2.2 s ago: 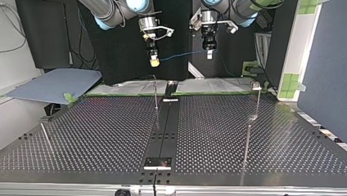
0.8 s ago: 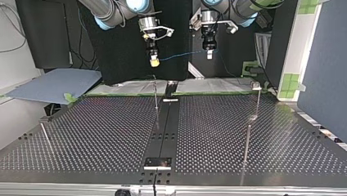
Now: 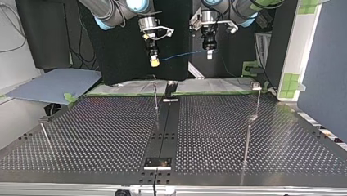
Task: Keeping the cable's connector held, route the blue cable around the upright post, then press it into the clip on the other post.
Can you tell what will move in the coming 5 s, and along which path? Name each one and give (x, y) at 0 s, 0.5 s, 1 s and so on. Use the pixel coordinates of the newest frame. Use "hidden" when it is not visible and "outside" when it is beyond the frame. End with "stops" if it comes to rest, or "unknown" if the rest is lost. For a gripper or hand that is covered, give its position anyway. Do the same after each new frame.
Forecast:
blue cable: (203, 52) (203, 52) (203, 52) (203, 52) (203, 52) (203, 50) (203, 50) (203, 50) (204, 55) (204, 60) (207, 68)
robot's left gripper: (209, 57) (209, 57) (209, 57) (209, 57) (209, 56) (209, 55) (209, 55) (209, 55) (206, 57) (211, 59) (217, 74)
robot's right gripper: (155, 62) (155, 62) (155, 62) (155, 62) (155, 62) (155, 62) (155, 62) (155, 62) (153, 62) (154, 73) (154, 88)

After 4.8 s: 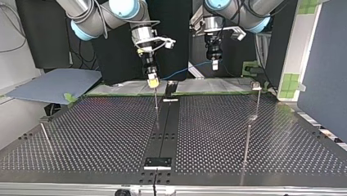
blue cable: (205, 63) (211, 77) (219, 92) (227, 108) (232, 128) (233, 135) (232, 134) (229, 134) (226, 135) (224, 133) (224, 130)
robot's left gripper: (214, 67) (225, 84) (243, 99) (265, 124) (277, 147) (277, 146) (269, 143) (265, 143) (255, 139) (251, 134) (246, 133)
robot's right gripper: (154, 83) (154, 93) (154, 105) (157, 118) (160, 135) (165, 146) (166, 141) (165, 136) (169, 123) (171, 112) (171, 100)

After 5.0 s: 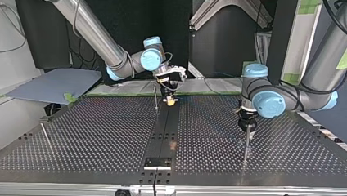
blue cable: (224, 130) (223, 129) (222, 128) (220, 127) (218, 127) (217, 129) (216, 131) (216, 131) (216, 132) (216, 134) (216, 135)
robot's left gripper: (246, 133) (246, 133) (247, 134) (248, 134) (249, 135) (250, 135) (251, 135) (253, 135) (255, 132) (263, 129) (261, 133)
robot's right gripper: (171, 100) (166, 89) (166, 82) (163, 72) (154, 67) (150, 70) (138, 72) (133, 73) stops

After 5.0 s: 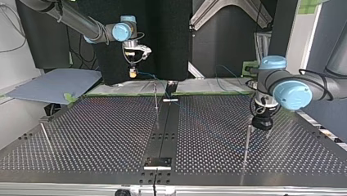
robot's left gripper: (261, 133) (259, 131) (258, 127) (262, 124) (265, 117) (267, 113) (267, 124) (260, 120) (264, 119) (263, 119) (255, 118)

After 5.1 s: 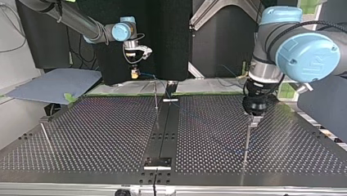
robot's left gripper: (250, 118) (233, 125) (214, 126) (210, 128) (207, 128) (207, 131) (208, 132) (206, 126) (203, 122) (194, 114) (182, 112)

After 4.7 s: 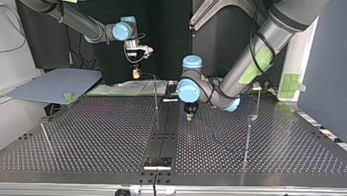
robot's left gripper: (190, 115) (180, 113) (180, 103) (178, 96) (172, 85) (164, 82) (157, 81) (156, 82) (156, 84) (158, 84) (159, 81)

